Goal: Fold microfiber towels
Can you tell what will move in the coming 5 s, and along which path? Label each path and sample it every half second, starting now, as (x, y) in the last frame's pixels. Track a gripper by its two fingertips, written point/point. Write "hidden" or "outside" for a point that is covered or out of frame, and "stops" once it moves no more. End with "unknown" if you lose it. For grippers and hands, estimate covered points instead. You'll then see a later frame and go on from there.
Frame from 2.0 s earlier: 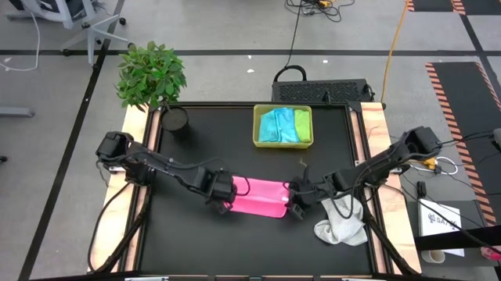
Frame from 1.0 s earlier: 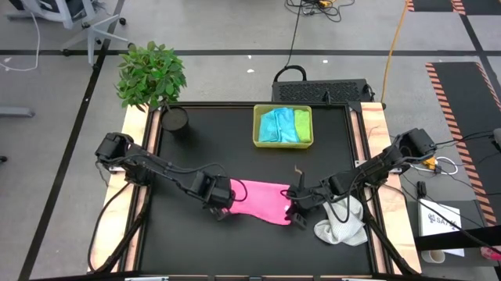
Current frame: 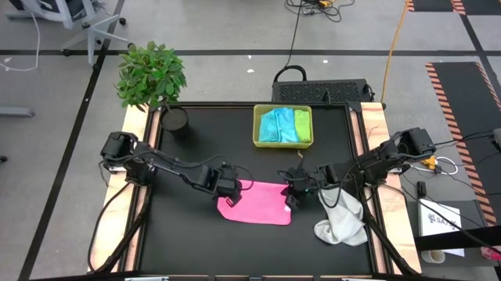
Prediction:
pink microfiber towel: (255, 202) (259, 197) (259, 195) (258, 194) (258, 193) (258, 193) (258, 193) (254, 193) (258, 190) (261, 188) (264, 188)
left gripper: (233, 206)/(239, 201) (228, 206)/(234, 200) (229, 198)/(236, 191) (230, 189)/(237, 181) (231, 184)/(238, 175) (232, 183)/(240, 175) (233, 186)/(240, 176) (231, 189)/(239, 180) (231, 191)/(238, 182) (230, 193)/(238, 185) (232, 200)/(238, 193)
right gripper: (286, 202)/(294, 209) (289, 192)/(296, 199) (289, 185)/(297, 192) (289, 178)/(299, 185) (289, 175)/(300, 182) (287, 179)/(299, 186) (287, 179)/(299, 186) (289, 178)/(298, 185) (293, 178)/(302, 185) (298, 178)/(305, 184) (301, 180)/(307, 185)

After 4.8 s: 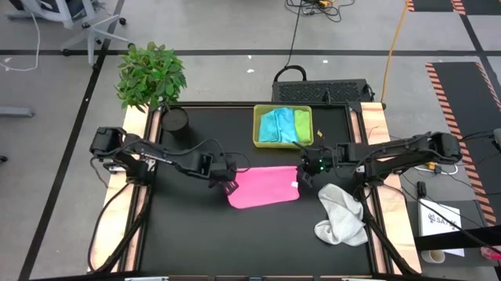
pink microfiber towel: (263, 187) (266, 190) (266, 202) (267, 206) (268, 210) (269, 213) (270, 215) (271, 215) (271, 215) (269, 215) (268, 199)
left gripper: (230, 194)/(238, 186) (234, 209)/(239, 204) (231, 224)/(235, 219) (233, 231)/(237, 227) (233, 235)/(237, 231) (233, 237)/(237, 233) (233, 240)/(237, 235) (232, 242)/(238, 236) (240, 236)/(250, 228) (239, 238)/(247, 231) (244, 221)/(250, 214)
right gripper: (301, 178)/(307, 184) (301, 182)/(308, 187) (301, 194)/(307, 200) (303, 200)/(308, 205) (307, 206)/(311, 211) (310, 213)/(315, 218) (311, 218)/(319, 226) (312, 222)/(323, 233) (297, 213)/(310, 223) (288, 219)/(302, 229) (287, 205)/(297, 214)

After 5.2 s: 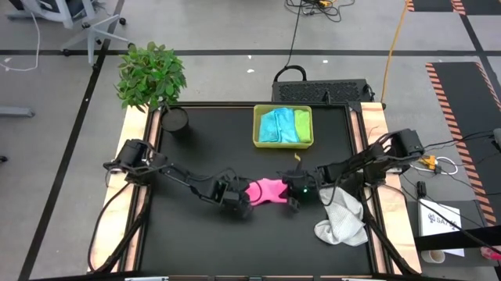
pink microfiber towel: (268, 192) (270, 192) (271, 192) (271, 192) (271, 192) (270, 192) (273, 189) (282, 182) stops
left gripper: (246, 215)/(251, 208) (249, 212)/(255, 205) (251, 210)/(258, 204) (253, 211)/(258, 205) (250, 211)/(255, 205) (248, 211)/(254, 206) (247, 212)/(253, 206) (247, 212)/(252, 206) (261, 212)/(266, 203) (257, 214)/(263, 207) (254, 217)/(260, 210)
right gripper: (287, 200)/(294, 208) (288, 194)/(295, 201) (282, 193)/(287, 198) (276, 196)/(282, 201) (276, 197)/(281, 202) (276, 197)/(281, 202) (278, 194)/(283, 199) (291, 183)/(297, 188) (290, 183)/(297, 189) (291, 188)/(298, 193) (293, 192)/(299, 197)

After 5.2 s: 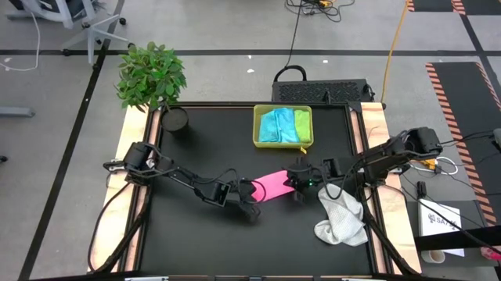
right gripper: (294, 194)/(300, 199) (298, 194)/(304, 199) (303, 194)/(309, 199) (308, 191)/(315, 197) (305, 186)/(311, 191) (289, 187)/(296, 192) (287, 189)/(293, 194) (292, 183)/(299, 189) (295, 181)/(302, 187) (292, 186)/(300, 191) (289, 190)/(297, 195)

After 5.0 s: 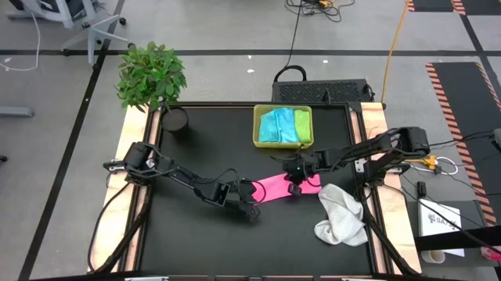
left gripper: (253, 219)/(259, 212) (253, 218)/(260, 211) (251, 211)/(257, 204) (248, 205)/(254, 197) (254, 205)/(259, 196) (250, 207)/(256, 198) stops
right gripper: (289, 190)/(297, 195) (297, 186)/(306, 192) (300, 186)/(309, 192) (301, 187)/(310, 194) (302, 187)/(311, 194) (305, 190)/(313, 196) (309, 198)/(318, 204) (304, 198)/(314, 204) (307, 195)/(316, 202) (308, 194)/(318, 202) (309, 197)/(318, 205)

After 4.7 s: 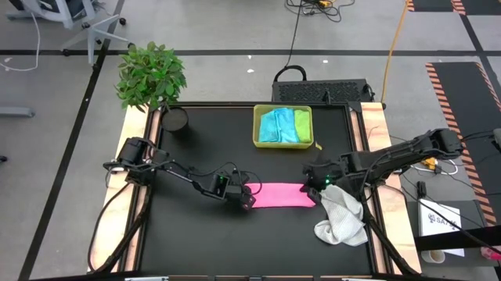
right gripper: (308, 194)/(317, 203) (309, 199)/(319, 207) (311, 204)/(320, 211) (311, 205)/(320, 212) (309, 201)/(318, 208) (306, 194)/(318, 200) (297, 182)/(316, 187) (289, 169)/(313, 175) (309, 178)/(321, 185) (309, 187)/(321, 194) (311, 190)/(322, 196)

